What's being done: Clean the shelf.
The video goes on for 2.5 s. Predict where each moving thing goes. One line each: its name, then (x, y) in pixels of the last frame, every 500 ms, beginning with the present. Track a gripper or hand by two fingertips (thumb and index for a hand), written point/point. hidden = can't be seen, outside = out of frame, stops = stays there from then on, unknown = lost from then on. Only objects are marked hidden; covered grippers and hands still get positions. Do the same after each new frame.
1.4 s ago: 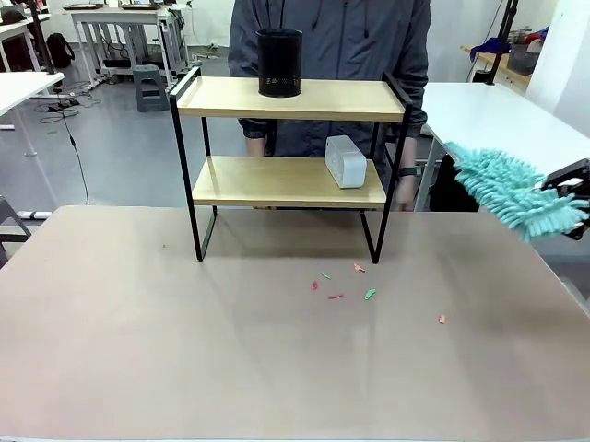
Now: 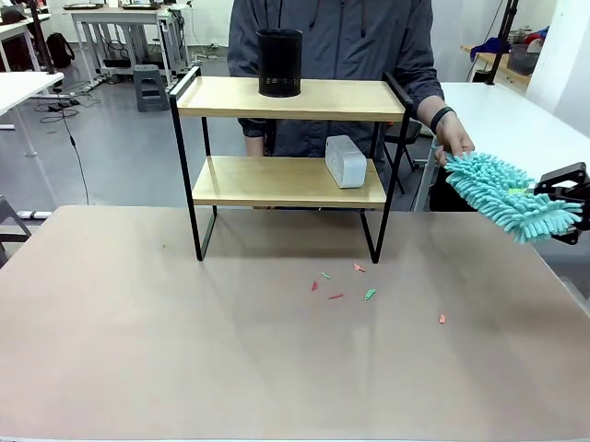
teal microfiber duster: (512, 196) (493, 141) (359, 31) (289, 30) (281, 26) (277, 23)
hand on the left: (272, 201)/(265, 210) (271, 201)/(265, 210) (260, 200)/(254, 209) (238, 197)/(231, 208) (230, 194)/(224, 206) (226, 192)/(219, 204)
hand on the right: (458, 153)/(468, 157) (442, 136)/(445, 146) (360, 67)/(354, 76) (312, 64)/(302, 75) (306, 62)/(297, 72) (302, 61)/(294, 71)
robot's left gripper: outside outside (76, 107)/(104, 153) stops
robot's right gripper: (511, 222)/(512, 185) (514, 195)/(518, 155) (453, 169)/(466, 111) (459, 168)/(472, 111) stops

